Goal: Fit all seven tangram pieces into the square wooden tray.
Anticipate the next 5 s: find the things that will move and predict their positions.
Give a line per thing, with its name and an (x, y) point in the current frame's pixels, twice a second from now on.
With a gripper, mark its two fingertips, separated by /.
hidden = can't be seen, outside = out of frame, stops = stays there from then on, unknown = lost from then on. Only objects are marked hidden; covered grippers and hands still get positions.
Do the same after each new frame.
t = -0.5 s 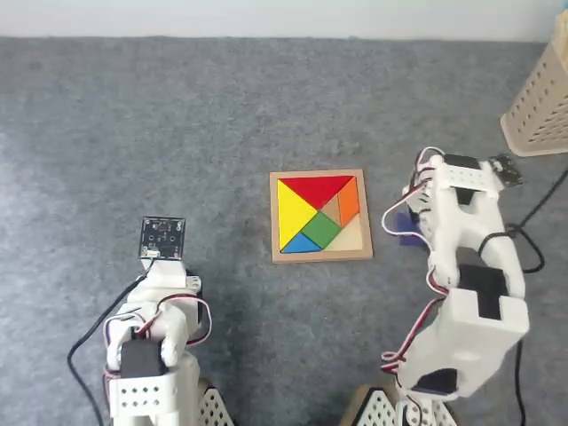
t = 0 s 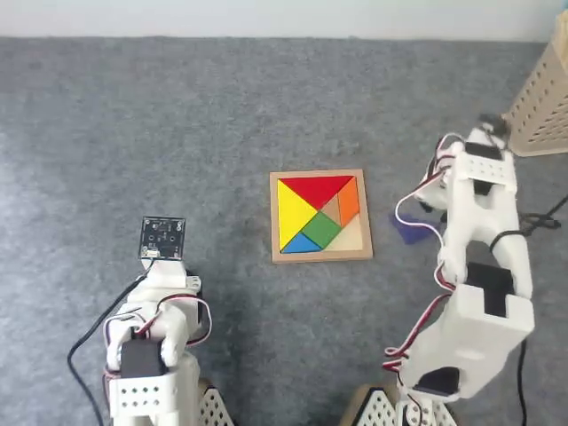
purple triangle tangram piece: (412, 228) (411, 227) (411, 226) (412, 225) (414, 224) (414, 222) (414, 222) (413, 227) (415, 236) (415, 244) (413, 245)
right gripper: (428, 211)/(453, 222) (417, 213)/(438, 229) (406, 215)/(423, 236) (411, 213)/(431, 231) (420, 211)/(444, 224) (418, 200)/(435, 222) (413, 202)/(429, 227) (408, 214)/(428, 232) (405, 231)/(431, 235) (402, 240)/(431, 238) (400, 245)/(428, 245)

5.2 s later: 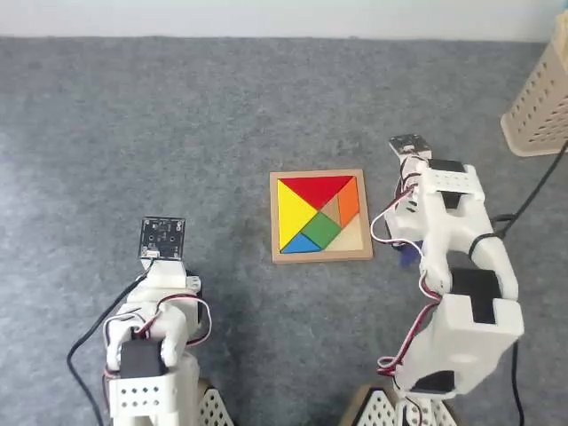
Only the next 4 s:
purple triangle tangram piece: (413, 245) (413, 245) (390, 241) (365, 236) (348, 234) stops
right gripper: (399, 247)/(428, 248) (399, 246)/(427, 250) (377, 239)/(403, 247) (352, 232)/(377, 243) (336, 227)/(360, 241) (328, 225)/(355, 241) (342, 227)/(368, 238) (372, 253)/(393, 255) (410, 267)/(420, 266)

